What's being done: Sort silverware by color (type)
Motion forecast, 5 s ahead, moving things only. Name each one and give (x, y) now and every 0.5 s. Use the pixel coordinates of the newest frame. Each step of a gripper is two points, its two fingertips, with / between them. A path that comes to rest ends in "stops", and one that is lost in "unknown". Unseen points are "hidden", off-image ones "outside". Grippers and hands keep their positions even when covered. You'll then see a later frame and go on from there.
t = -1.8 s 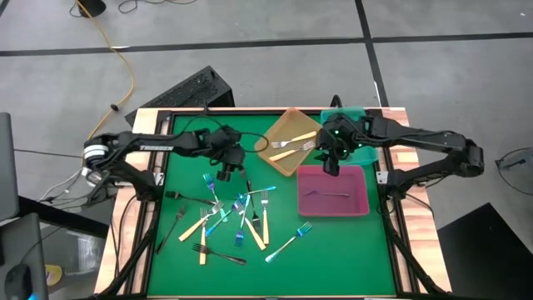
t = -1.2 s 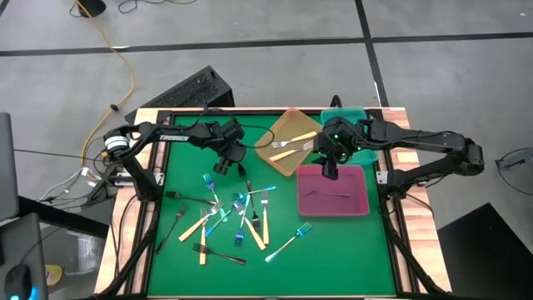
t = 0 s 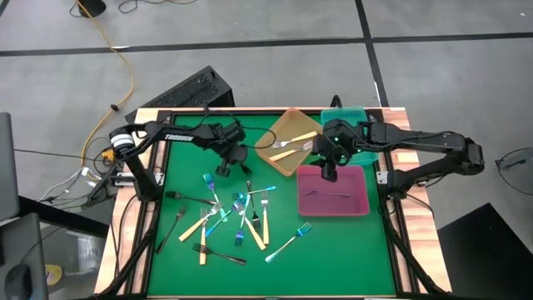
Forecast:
black fork: (233, 161) (234, 169) (234, 169) (234, 169) (234, 169) (233, 168) (238, 149) (245, 125) (251, 116) (256, 119) (260, 122)
robot's left gripper: (239, 162)/(239, 162) (244, 157)/(244, 158) (236, 164)/(237, 170) (236, 162)/(237, 169) (236, 163)/(237, 171) (235, 168)/(235, 170) (234, 166)/(234, 166) (244, 138)/(244, 138) (251, 118)/(251, 118) (252, 121)/(252, 121) (260, 123)/(260, 123)
robot's right gripper: (310, 165)/(310, 155) (310, 164)/(310, 155) (310, 164)/(311, 155) (310, 164)/(311, 155) (310, 164)/(311, 155) (310, 164)/(311, 155) (308, 163)/(309, 154) (293, 149)/(294, 138) (267, 129)/(268, 118) (260, 132)/(261, 121) (261, 131)/(262, 118)

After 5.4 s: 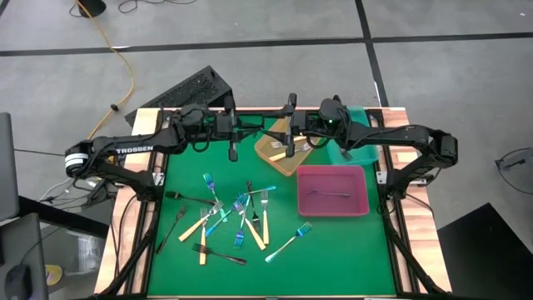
black fork: (262, 125) (267, 125) (267, 125) (266, 126) (274, 118) (306, 113) (338, 125) (348, 140) (352, 143) (351, 144) (348, 144)
robot's left gripper: (261, 127)/(261, 127) (265, 127)/(265, 127) (266, 128)/(266, 128) (265, 126)/(266, 132) (257, 117)/(260, 125) (251, 114)/(256, 122) stops
robot's right gripper: (261, 131)/(262, 116) (261, 134)/(261, 120) (261, 128)/(261, 127) (261, 128)/(261, 127) (263, 122)/(264, 120) (303, 104)/(304, 103) (331, 114)/(332, 114) (340, 128)/(342, 128) (346, 130)/(347, 130) (340, 134)/(341, 133) (338, 136)/(340, 135)

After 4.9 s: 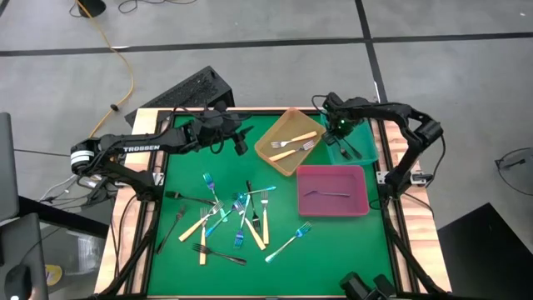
robot's left gripper: (249, 118)/(254, 126) (249, 118)/(254, 126) (250, 119)/(254, 127) (250, 119)/(254, 127) (249, 120)/(254, 128) (249, 121)/(253, 129) (242, 141)/(244, 149) (220, 164)/(222, 172) (221, 180)/(217, 188) (215, 191)/(209, 197) (221, 190)/(215, 196)
robot's right gripper: (339, 136)/(340, 135) (338, 136)/(340, 135) (337, 137)/(338, 136) (337, 138)/(339, 136) (332, 138)/(338, 134) (332, 131)/(338, 126) (328, 120)/(334, 115) (325, 124)/(331, 119) (322, 128)/(328, 122) stops

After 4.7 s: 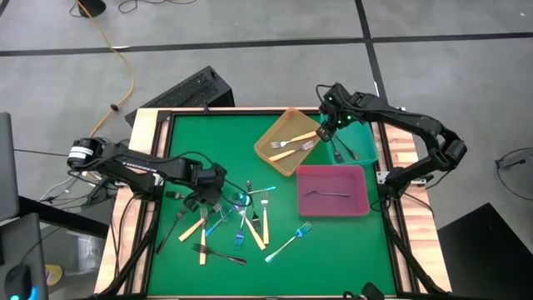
iridescent blue fork: (216, 197) (216, 197) (216, 197) (217, 196) (220, 194) (225, 191) (234, 177) (243, 160) (251, 143) (256, 136) (260, 137)
iridescent blue fork: (225, 217) (225, 217) (225, 217) (225, 217) (226, 216) (232, 211) (238, 213) stops
robot's left gripper: (218, 190)/(212, 197) (221, 187)/(216, 193) (220, 191)/(213, 197) (219, 193)/(214, 196) (217, 194)/(217, 194) (221, 189)/(221, 189) (223, 173)/(223, 173) (245, 147)/(245, 147) (251, 139)/(251, 139) (253, 136)/(253, 136) (256, 137)/(256, 137)
robot's right gripper: (322, 128)/(327, 123) (322, 128)/(327, 123) (322, 128)/(327, 123) (321, 128)/(327, 123) (319, 131)/(324, 125) (318, 132)/(323, 127) (315, 129)/(320, 124) (298, 123)/(303, 117) (272, 127)/(273, 118) (262, 138)/(262, 126) (258, 142)/(258, 125)

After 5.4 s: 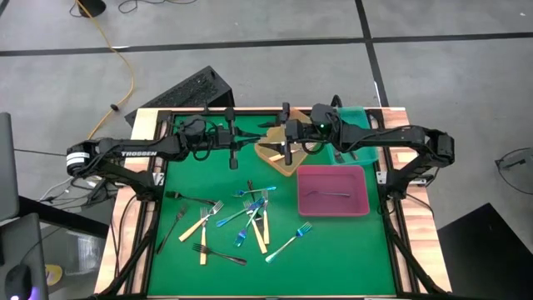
iridescent blue fork: (263, 137) (263, 140) (263, 140) (265, 139) (275, 136) (285, 133) (316, 159) (332, 182) (333, 182) (331, 182) (328, 182)
robot's left gripper: (260, 137)/(260, 137) (260, 141)/(260, 141) (261, 139)/(261, 139) (262, 139)/(262, 140) (261, 130)/(262, 137) (253, 126)/(255, 133) stops
robot's right gripper: (258, 144)/(258, 127) (258, 143)/(258, 130) (258, 140)/(258, 133) (258, 138)/(258, 137) (260, 136)/(260, 135) (283, 135)/(283, 133) (313, 166)/(313, 165) (327, 184)/(328, 182) (329, 184)/(329, 183) (328, 187)/(328, 186) (321, 185)/(321, 184)

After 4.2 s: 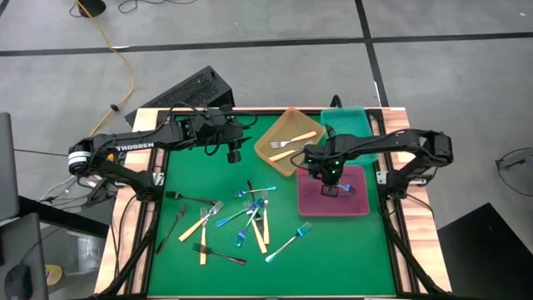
robot's left gripper: (250, 128)/(252, 136) (251, 127)/(252, 135) (251, 127)/(252, 135) (251, 128)/(252, 135) (250, 128)/(251, 136) (248, 136)/(249, 144) (222, 161)/(223, 167) (217, 180)/(218, 187) (213, 193)/(214, 201) (211, 196)/(213, 204) (215, 187)/(216, 195)
robot's right gripper: (328, 185)/(328, 183) (326, 186)/(327, 185) (319, 185)/(319, 183) (318, 184)/(318, 182) (318, 186)/(318, 181) (315, 184)/(316, 179) (310, 181)/(310, 176) (306, 179)/(306, 174) (300, 178)/(300, 173) (292, 182)/(292, 176) (282, 180)/(281, 174)

